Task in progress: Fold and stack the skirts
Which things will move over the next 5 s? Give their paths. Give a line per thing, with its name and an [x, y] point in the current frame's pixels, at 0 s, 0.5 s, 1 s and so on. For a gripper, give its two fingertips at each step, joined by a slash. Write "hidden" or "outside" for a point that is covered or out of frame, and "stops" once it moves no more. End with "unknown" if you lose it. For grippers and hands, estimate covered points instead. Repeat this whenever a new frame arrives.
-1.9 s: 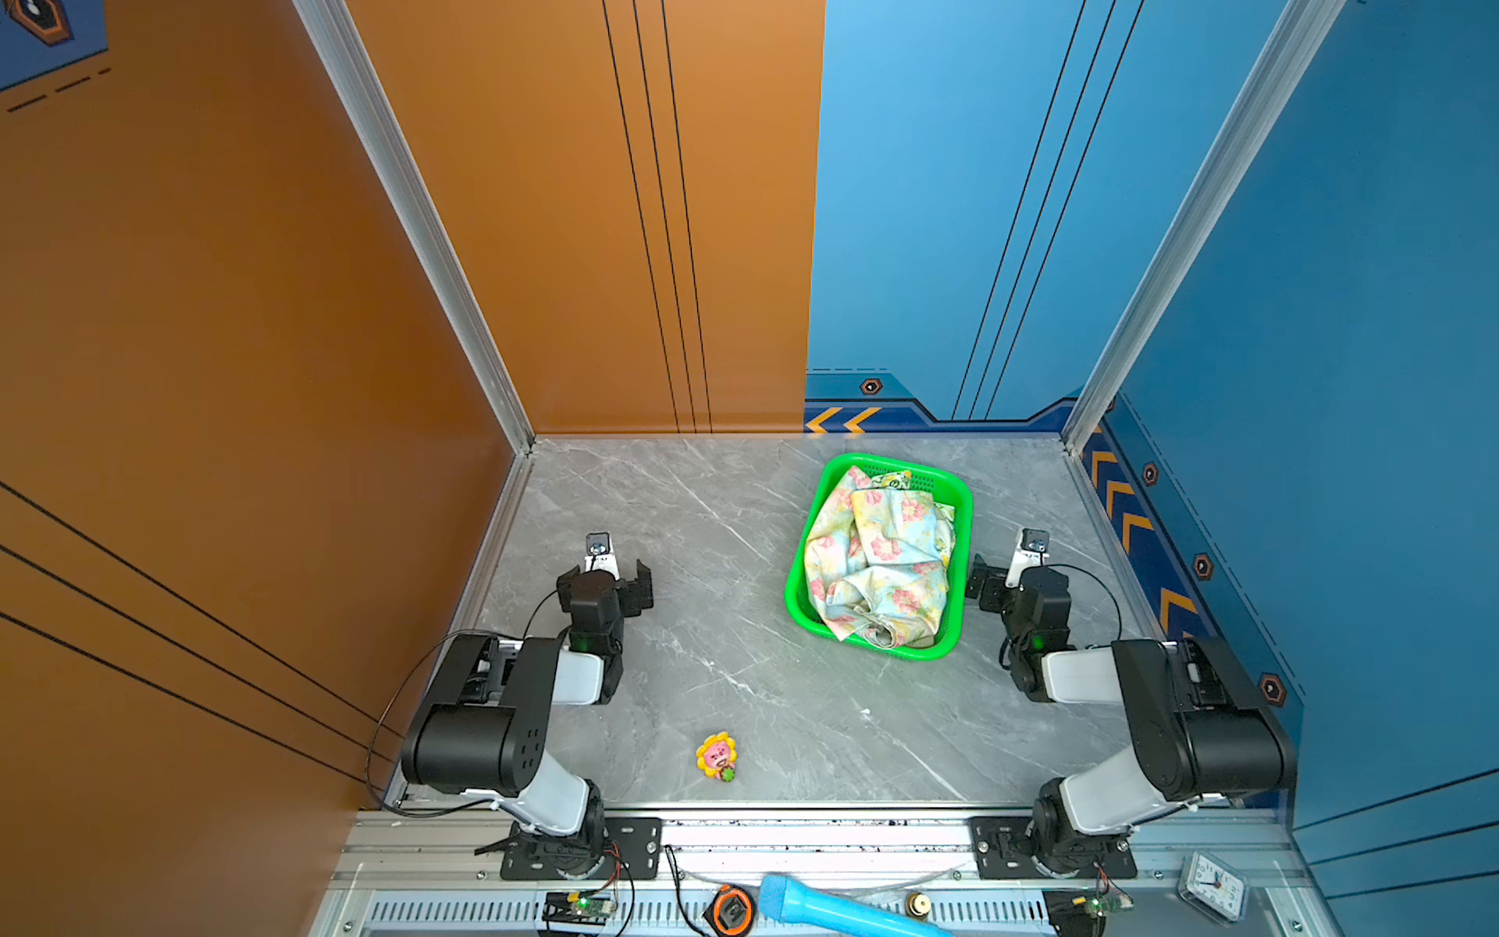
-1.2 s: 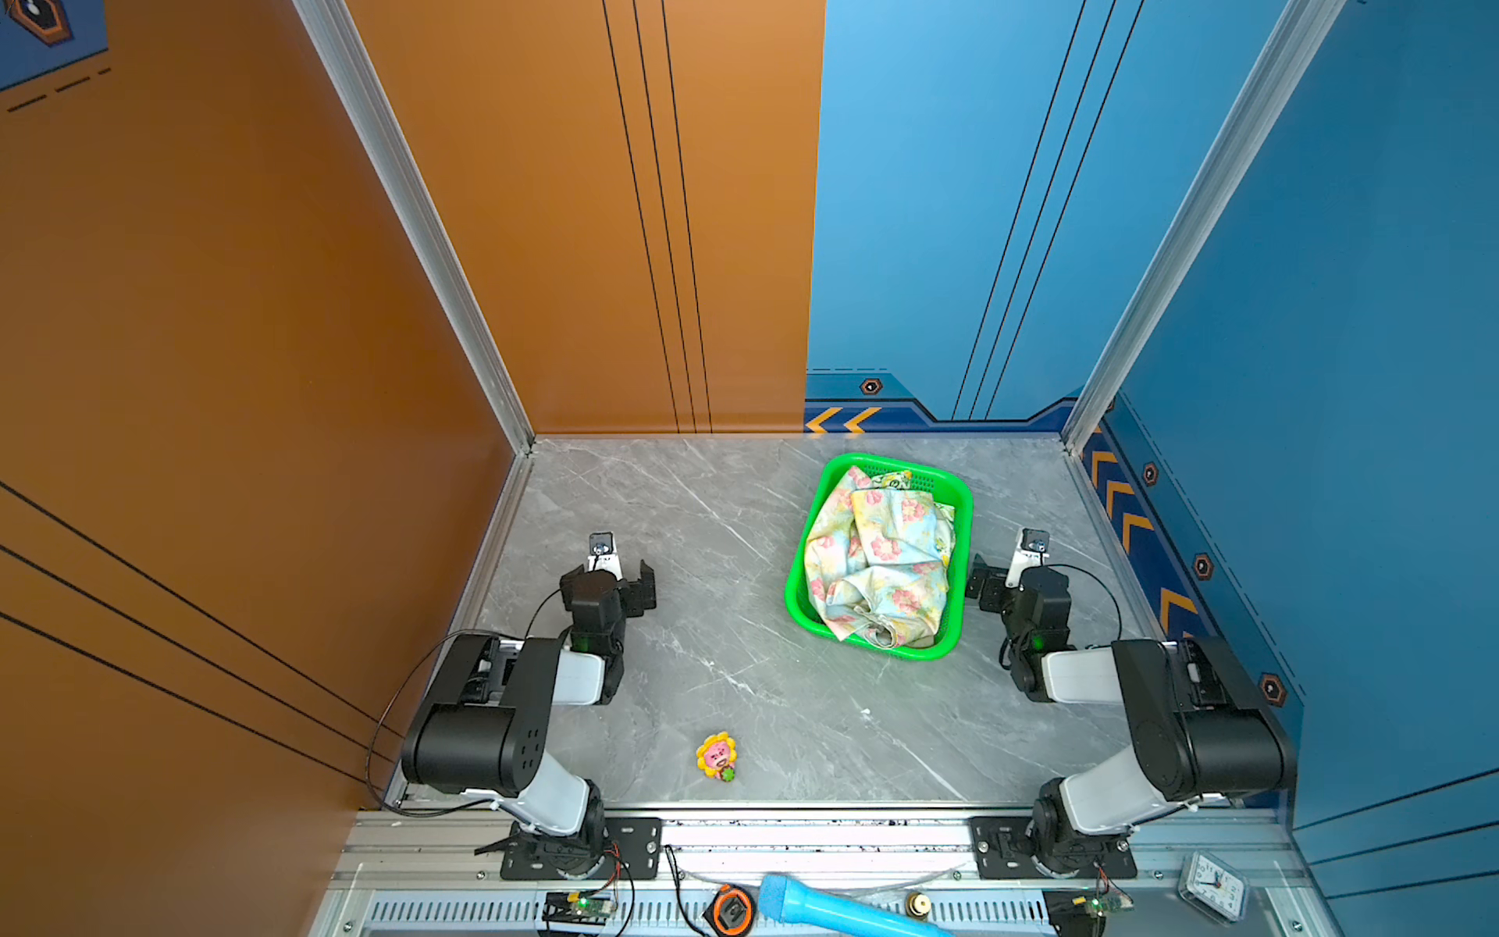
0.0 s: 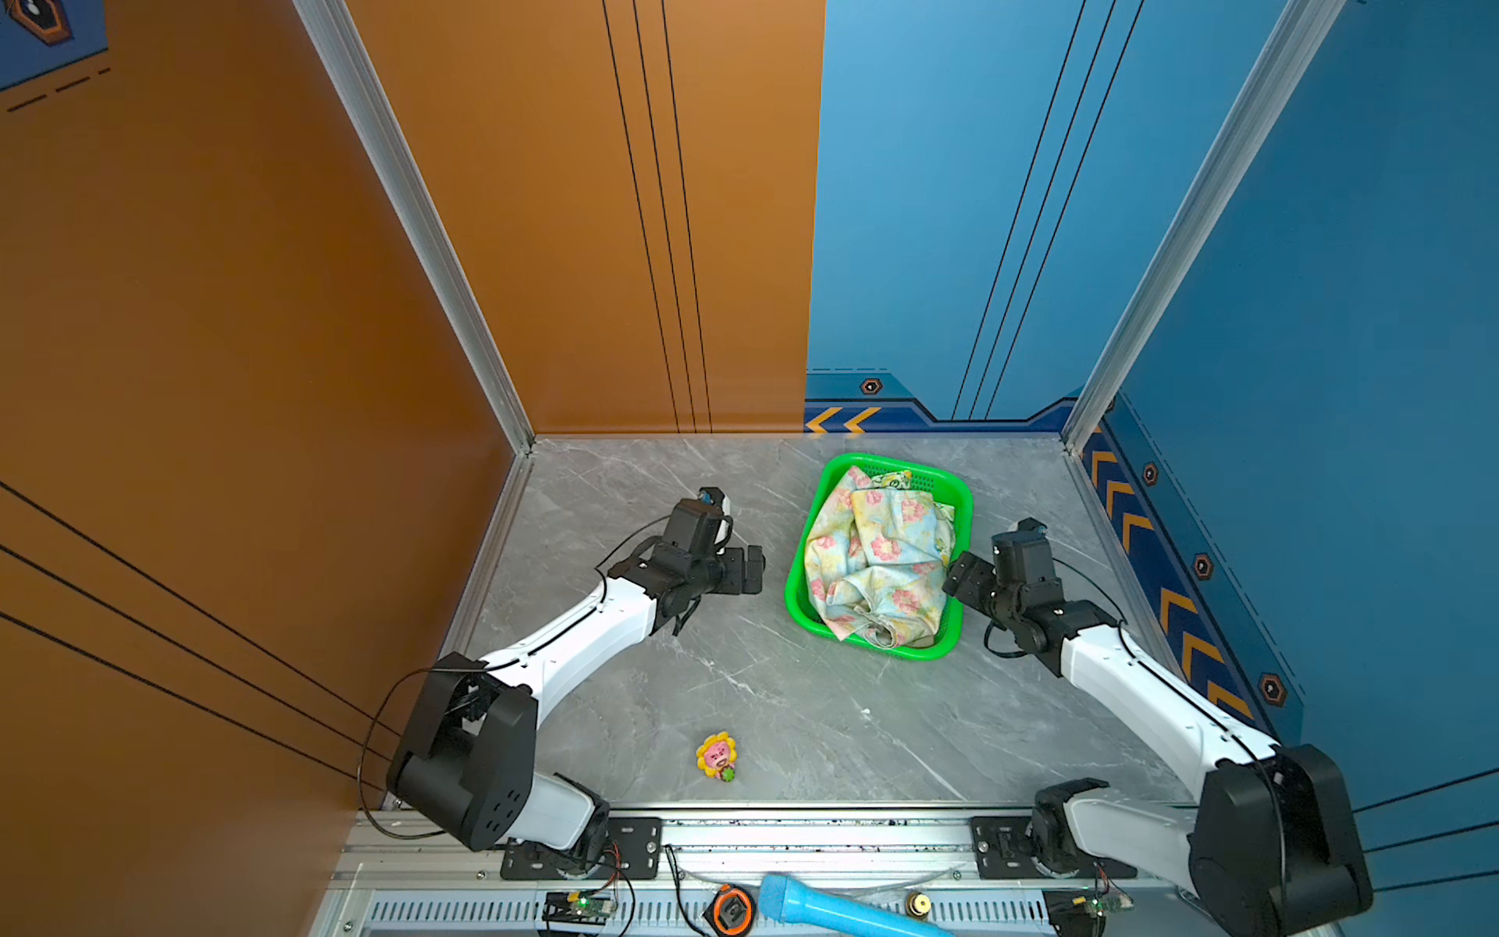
green plastic basket: [881, 558] [889, 542] [898, 526] [906, 511] [865, 483] [829, 465] [794, 461] [799, 466] [799, 466] [787, 466] [740, 464]
pastel floral skirt: [878, 560] [882, 540] [886, 521] [890, 501] [847, 470] [812, 453] [775, 450] [780, 457] [780, 457] [768, 457] [725, 453]
green leaf-print skirt: [895, 520] [910, 510] [926, 500] [942, 490] [903, 470] [867, 461] [831, 459] [836, 459] [836, 459] [823, 461] [775, 464]
robot's left gripper: [709, 561]/[762, 563] [713, 559]/[768, 563] [702, 558]/[756, 568] [700, 562]/[755, 571] [691, 561]/[747, 569] [671, 556]/[728, 558] [607, 548]/[667, 537] [613, 548]/[672, 537] [640, 551]/[698, 546] [631, 551]/[688, 545] [607, 551]/[664, 538]
robot's right gripper: [951, 567]/[995, 591] [934, 577]/[963, 598] [939, 570]/[948, 579] [944, 544]/[947, 550] [881, 510]/[883, 518] [832, 499]/[833, 507] [752, 489]/[763, 518] [846, 480]/[882, 510] [888, 443]/[925, 465] [860, 455]/[892, 471] [757, 481]/[790, 491]

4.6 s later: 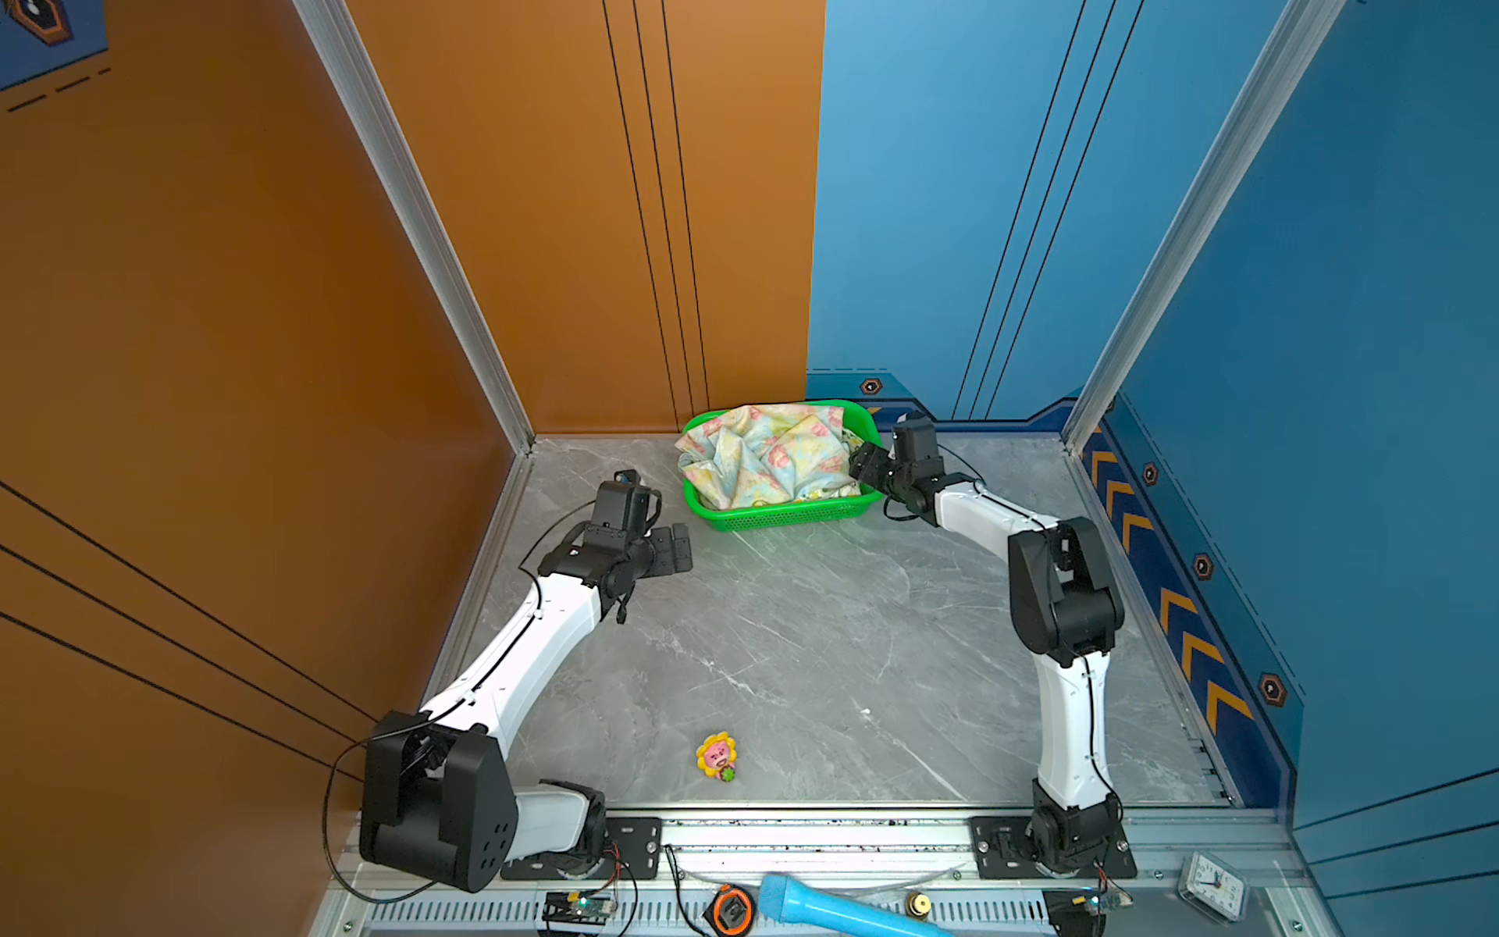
green plastic basket: [785, 466] [728, 464] [672, 461] [672, 461] [672, 461] [672, 461] [672, 461] [672, 461] [672, 461] [672, 461] [661, 466]
pastel floral skirt: [766, 457] [714, 452] [663, 447] [663, 447] [661, 442] [704, 432] [830, 466] [925, 590] [904, 616] stops
green leaf-print skirt: [820, 461] [764, 465] [707, 468] [707, 468] [707, 468] [706, 468] [703, 466] stops
robot's left gripper: [627, 551]/[684, 543] [603, 552]/[660, 537] [610, 547]/[668, 533] [682, 480]/[736, 479] [721, 473]/[721, 473] [690, 370]/[692, 370] [890, 380]/[892, 381] [813, 434]/[858, 443] [761, 455]/[802, 470] [741, 479]/[777, 493] [748, 492]/[763, 496]
robot's right gripper: [850, 456]/[882, 472] [734, 485]/[768, 494] [805, 476]/[840, 488] [857, 508]/[897, 515] [869, 518]/[909, 525] [882, 506]/[923, 516] [1028, 486]/[1066, 515] [1035, 516]/[1074, 547] [959, 539]/[1001, 559] [946, 543]/[989, 561] [934, 540]/[976, 556]

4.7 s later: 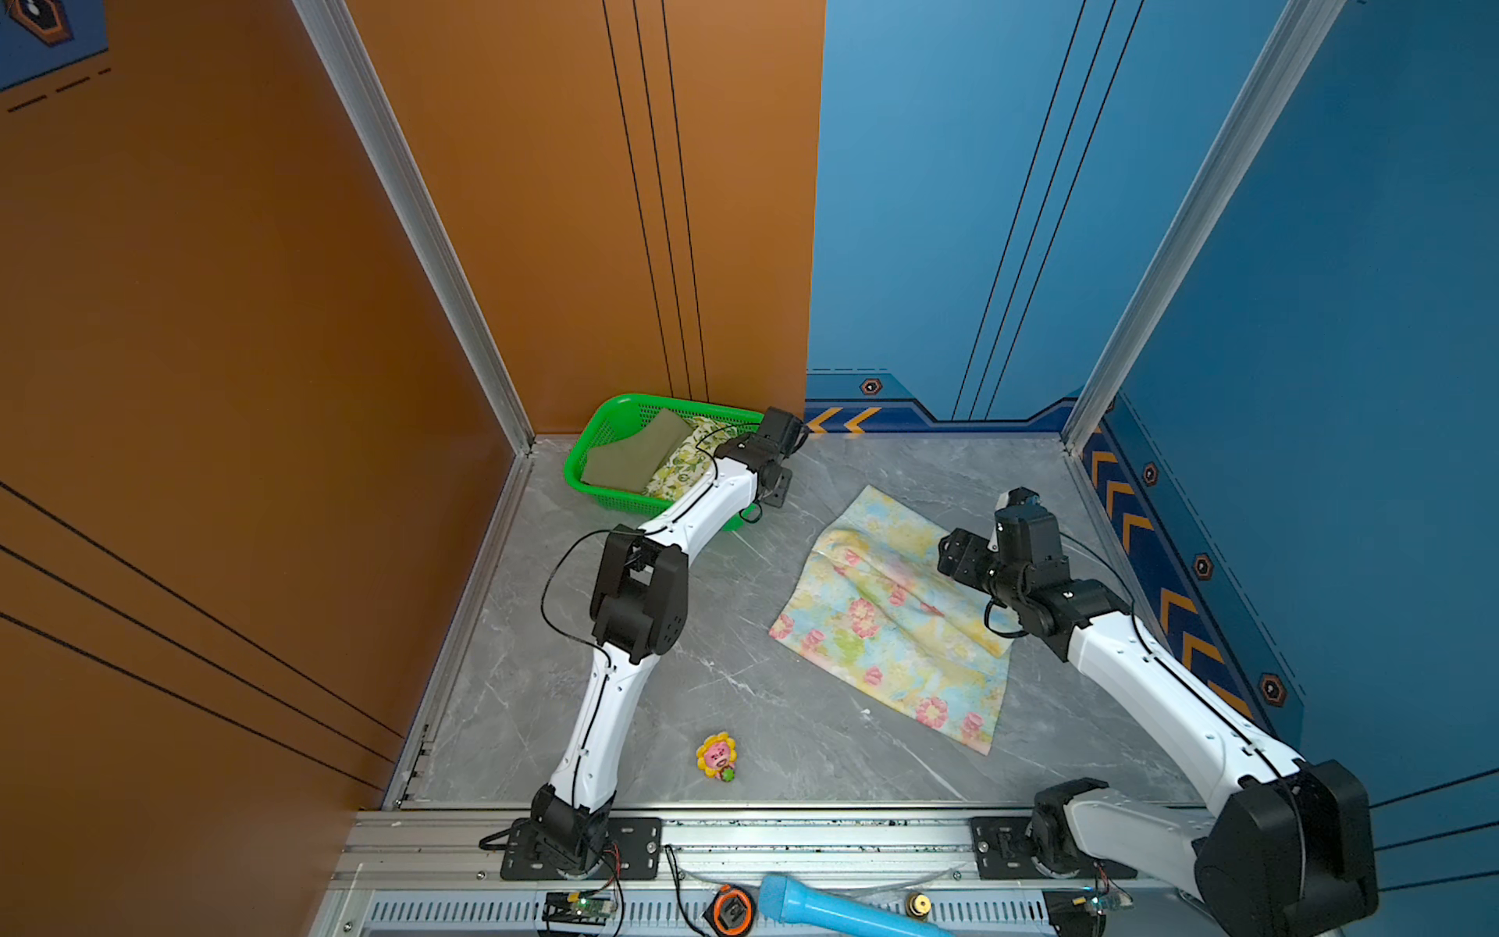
green plastic basket: [672, 461] [653, 468] [625, 471] stops
pastel floral skirt: [904, 616] [904, 616] [904, 616] [904, 616] [904, 616] [904, 609] [904, 597] [904, 593] [904, 593] [906, 579] [907, 546]
green leaf-print skirt: [703, 466] [684, 468] [660, 471] stops
olive skirt: [637, 454] [618, 466] [590, 471] stops
robot's left gripper: [740, 478]/[773, 488] [743, 493]/[750, 495] [717, 490]/[726, 492] [715, 461]/[754, 471] [765, 531]/[805, 544] [757, 577]/[796, 588] [750, 603]/[789, 613] [761, 634]/[796, 643] [774, 641]/[785, 643] [782, 633]/[783, 634] [799, 527]/[800, 528]
robot's right gripper: [941, 543]/[984, 560] [934, 540]/[977, 556] [932, 540]/[975, 556] [936, 567]/[981, 581] [969, 620]/[1016, 639] [986, 587]/[992, 590] [994, 564]/[1037, 586] [985, 675]/[1027, 701] [974, 702]/[1005, 725] [981, 696]/[983, 697] [1015, 547]/[1017, 547]

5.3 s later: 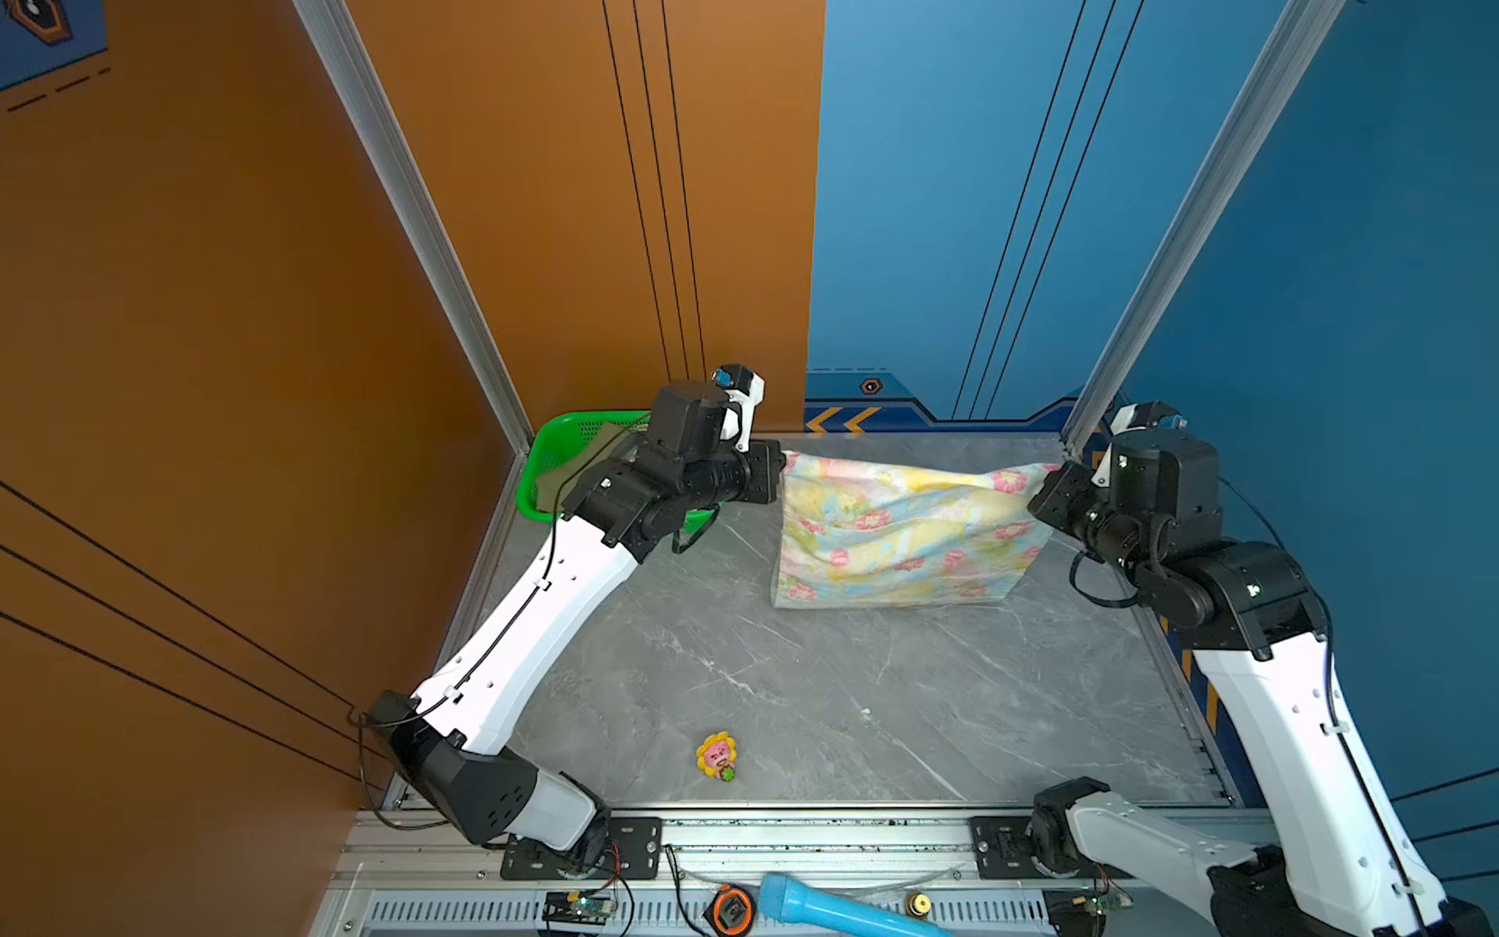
pastel floral skirt: [904, 532] [891, 502] [904, 492] [876, 583] [876, 583] [876, 583] [876, 584] [878, 585] [880, 616] [887, 642] [888, 644]
robot's left gripper: [783, 461]/[784, 461] [773, 393]/[773, 393] [785, 533]/[785, 533] [756, 609]/[798, 613] [777, 566]/[820, 570] [756, 522]/[798, 521] [759, 521]/[799, 517] [774, 527]/[805, 523] [785, 541]/[815, 539] [779, 566]/[818, 566] [749, 528]/[786, 523]
robot's right gripper: [1050, 478]/[1051, 479] [1017, 384]/[1019, 385] [1015, 541]/[1026, 547] [981, 608]/[1028, 634] [931, 517]/[971, 536] [902, 465]/[934, 477] [901, 455]/[929, 467] [914, 462]/[915, 462] [939, 487]/[940, 488] [945, 514]/[971, 530] [952, 502]/[978, 518]

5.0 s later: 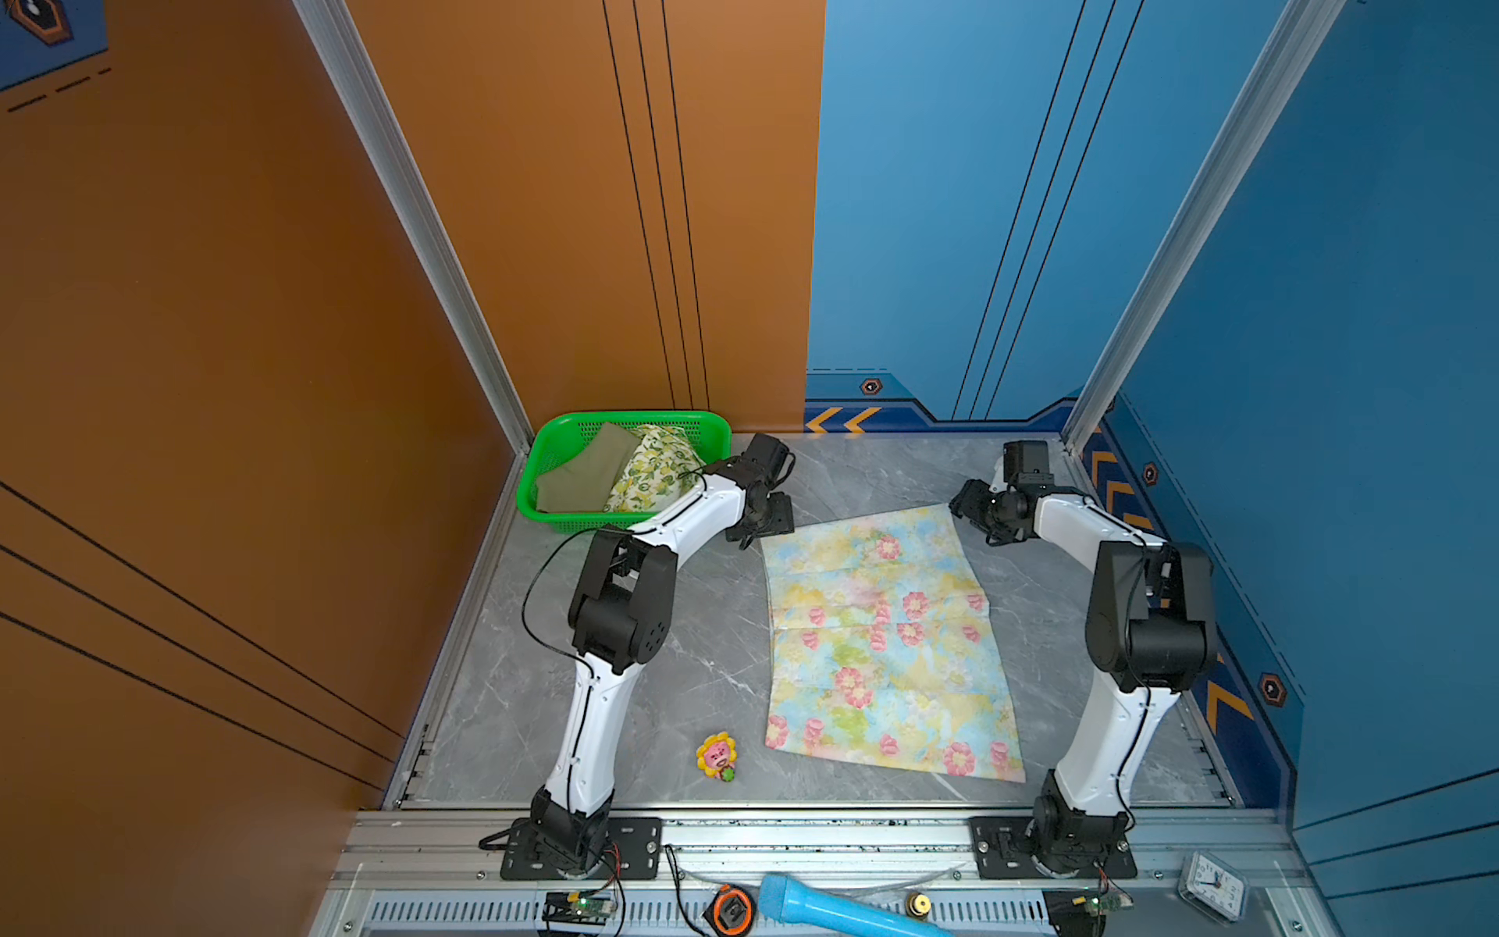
pastel floral skirt: [888, 644] [888, 644] [888, 644] [885, 639] [885, 635] [885, 635] [885, 635] [877, 618] [863, 604] stops
robot's left gripper: [750, 531]/[787, 526] [753, 532]/[785, 527] [766, 532]/[768, 532] [765, 525]/[766, 525] [768, 523]/[769, 523] [768, 523]/[769, 523] [769, 521]/[770, 521] [775, 504]/[776, 503] [776, 481]/[777, 481] stops
robot's right gripper: [952, 503]/[979, 520] [943, 504]/[968, 519] [928, 502]/[949, 513] [930, 490]/[944, 498] [927, 485]/[946, 495] [942, 488]/[962, 500] [941, 490]/[943, 492] [941, 467]/[942, 468] [943, 435]/[958, 444] [931, 477]/[953, 491] [934, 478]/[948, 488]

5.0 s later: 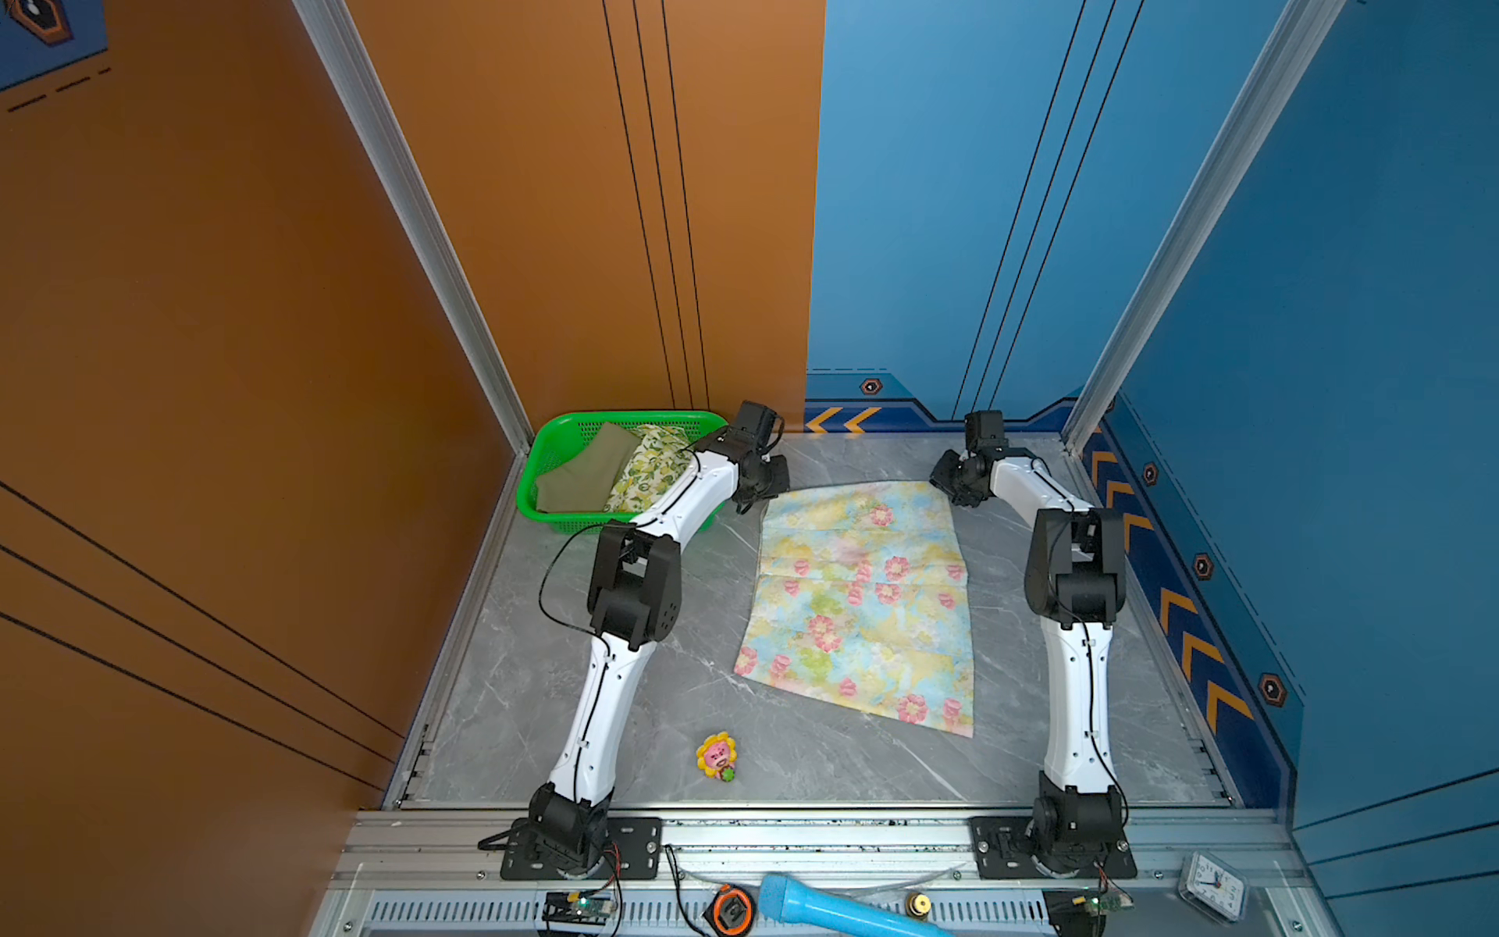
pastel floral skirt: [860, 604] [862, 602] [866, 594] [867, 597] [871, 618] [874, 631] stops
robot's left gripper: [776, 489]/[777, 489] [776, 490]/[777, 490] [775, 485]/[776, 484] [771, 488]/[772, 488] [768, 563]/[769, 563] [751, 629]/[782, 629] [751, 632]/[781, 630] [770, 640]/[771, 640] [771, 617]/[772, 617] [748, 653]/[769, 651] [749, 648]/[782, 646]
robot's right gripper: [934, 478]/[949, 488] [938, 480]/[938, 480] [936, 458]/[936, 458] [959, 459]/[960, 459] [978, 550]/[979, 550] [987, 627]/[1023, 651] [972, 644]/[1006, 665] [981, 640]/[982, 641] [983, 615]/[984, 616] [985, 681]/[1010, 694] [972, 661]/[1014, 682]

